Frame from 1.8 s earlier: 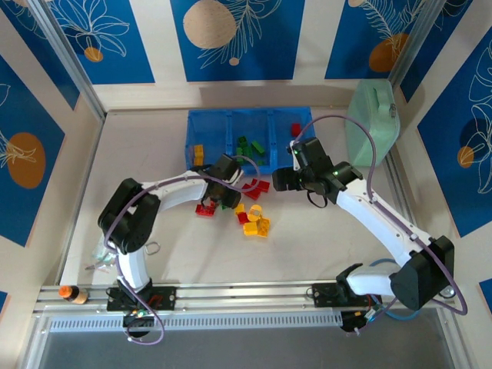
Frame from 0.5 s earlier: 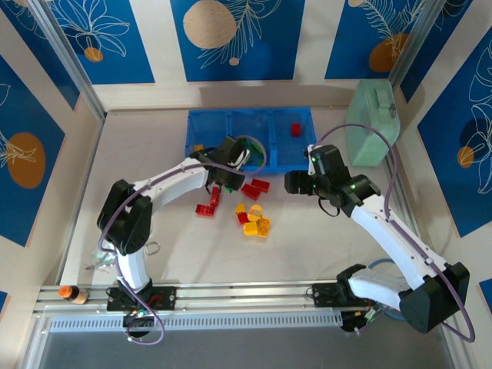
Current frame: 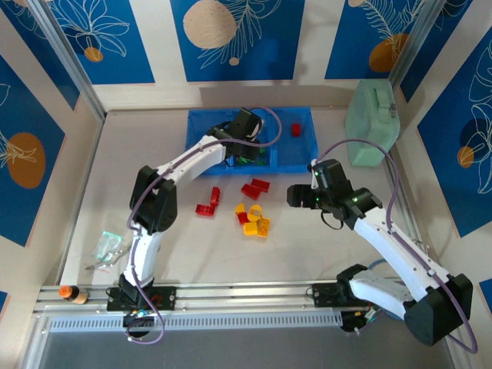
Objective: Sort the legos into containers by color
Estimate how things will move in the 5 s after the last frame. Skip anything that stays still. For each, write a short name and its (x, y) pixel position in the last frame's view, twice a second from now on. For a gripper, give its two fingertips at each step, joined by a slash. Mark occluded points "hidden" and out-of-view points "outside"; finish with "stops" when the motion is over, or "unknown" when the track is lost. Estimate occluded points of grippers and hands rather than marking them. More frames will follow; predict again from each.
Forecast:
rounded yellow lego brick: (254, 213) (254, 213) (254, 213) (254, 213) (258, 215) (258, 214) (244, 193) (231, 171) (218, 149) (209, 142) (209, 142)
robot's left gripper: (247, 147)/(252, 149) (237, 141)/(252, 147) (209, 178)/(225, 183) (184, 211)/(201, 213) (183, 214)/(200, 216) (181, 214)/(197, 215) (175, 217)/(191, 218) (172, 223)/(188, 224) (186, 217)/(202, 221) (213, 210)/(230, 215) (232, 202)/(248, 207)
robot's right gripper: (293, 194)/(316, 193) (291, 200)/(313, 200) (263, 207)/(285, 202) (250, 207)/(269, 202) (252, 212)/(265, 209) (254, 207)/(263, 205) (223, 159)/(232, 157) (209, 143)/(217, 140) (206, 137)/(228, 130) (236, 145)/(260, 139) (280, 186)/(302, 187)

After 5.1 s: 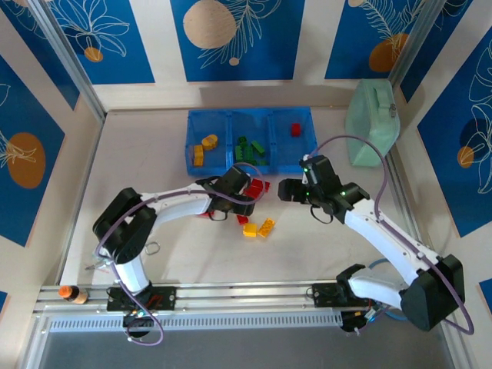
robot's left gripper: (233, 203)/(249, 207) (236, 207)/(246, 210) (229, 191)/(236, 192) (201, 139)/(209, 139) (197, 139)/(211, 140) (190, 126)/(210, 126) (183, 176)/(203, 177) (175, 205)/(193, 204) (174, 219)/(192, 217) (178, 227)/(197, 227) (178, 228)/(197, 229)
robot's right gripper: (284, 189)/(306, 189) (287, 196)/(307, 198) (284, 200)/(303, 201) (270, 220)/(292, 220) (265, 224)/(288, 224) (265, 222)/(288, 222) (265, 227)/(282, 227) (261, 228)/(274, 228) (258, 221)/(265, 220) (228, 171)/(236, 170) (210, 145)/(218, 144)

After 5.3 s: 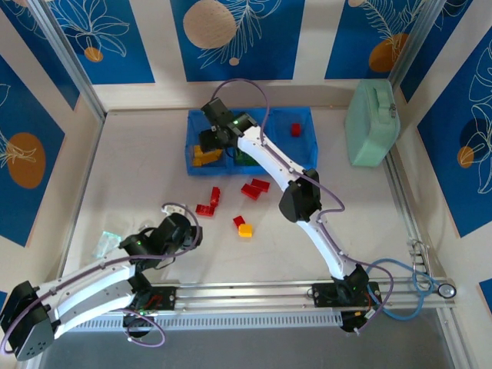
long red lego brick: (204, 210) (204, 210) hidden hidden hidden hidden hidden hidden hidden (282, 135) (282, 135)
robot's left gripper: (178, 229)/(197, 230) (186, 222)/(207, 221) (192, 212)/(214, 211) (196, 209)/(214, 209) (199, 202)/(214, 202) (233, 152)/(249, 154) (280, 136)/(293, 140) (285, 142)/(302, 148) (284, 135)/(306, 146) (217, 185)/(239, 191) (181, 218)/(202, 217)
robot's right gripper: (207, 144)/(226, 140) (220, 147)/(242, 143) (262, 170)/(286, 170) (278, 181)/(303, 183) (284, 184)/(309, 187) (302, 198)/(327, 205) (306, 205)/(330, 212) (305, 207)/(329, 214) (297, 207)/(321, 211) (254, 201)/(277, 195) (251, 182)/(265, 178)

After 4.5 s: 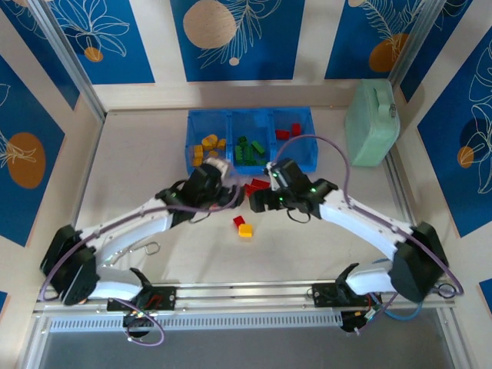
long red lego brick: (261, 185) (261, 185) (260, 185) (265, 190) (268, 197) (270, 206) (275, 197) (286, 164) (291, 157) hidden hidden
robot's left gripper: (219, 184)/(241, 189) (181, 218)/(202, 217) (185, 221)/(205, 219) (185, 219)/(205, 218) (195, 213)/(215, 213) (194, 210)/(214, 209) (194, 210)/(213, 210) (191, 213)/(211, 212) (185, 216)/(205, 215) (188, 217)/(208, 216) (191, 219)/(211, 218)
robot's right gripper: (255, 201)/(277, 196) (251, 182)/(265, 178) (263, 185)/(273, 183) (267, 188)/(275, 187) (271, 209)/(292, 207) (263, 214)/(281, 209) (271, 207)/(278, 205) (286, 142)/(293, 142) (282, 151)/(301, 151) (262, 164)/(281, 160) (246, 194)/(262, 187)

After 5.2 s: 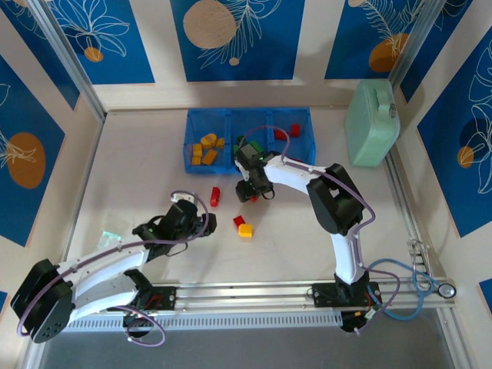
long red lego brick: (249, 194) (254, 188) hidden (288, 151) (285, 148) (285, 148) (285, 148) (285, 148) hidden hidden hidden
long red lego brick: (215, 197) (215, 197) (215, 197) (215, 197) (215, 197) (215, 197) (215, 198) hidden hidden hidden (284, 156)
robot's left gripper: (191, 219)/(211, 218) (191, 221)/(211, 220) (192, 221)/(212, 220) (190, 219)/(210, 218) (195, 198)/(215, 198) (206, 192)/(224, 194) (226, 193)/(231, 195) (267, 155)/(272, 158) (289, 139)/(295, 141) (284, 140)/(290, 142) (275, 134)/(294, 140)
robot's right gripper: (245, 197)/(258, 191) (255, 189)/(261, 186) (293, 160)/(300, 160) (285, 149)/(302, 149) (290, 153)/(309, 153) (304, 180)/(325, 180) (310, 183)/(332, 185) (314, 189)/(336, 193) (315, 194)/(338, 198) (315, 196)/(338, 200) (309, 200)/(332, 203)

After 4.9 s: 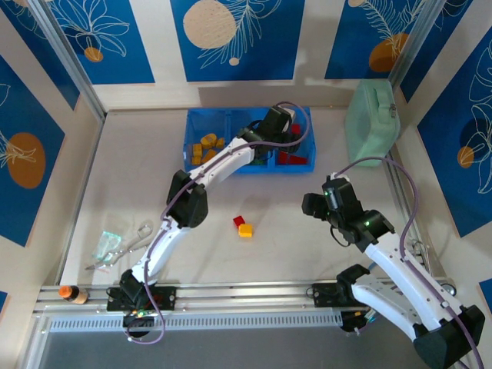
square yellow lego brick: (245, 231) (245, 231) (245, 231) hidden hidden hidden hidden (217, 158) stops
robot's left gripper: (276, 134)/(295, 140) (250, 134)/(271, 142) (203, 176)/(224, 179) (176, 196)/(197, 196) (169, 202)/(189, 201) (165, 214)/(184, 211) (165, 219)/(183, 217) (173, 222)/(195, 221) (194, 218)/(215, 222) (225, 216)/(243, 223) (232, 215)/(242, 218)
robot's right gripper: (310, 200)/(333, 203) (279, 216)/(301, 210) (249, 233)/(269, 221) (240, 235)/(256, 225) (242, 229)/(252, 223) (226, 173)/(236, 168) (211, 153)/(221, 148) (207, 154)/(227, 142) (245, 155)/(270, 147) (282, 187)/(307, 185) (291, 196)/(315, 197)

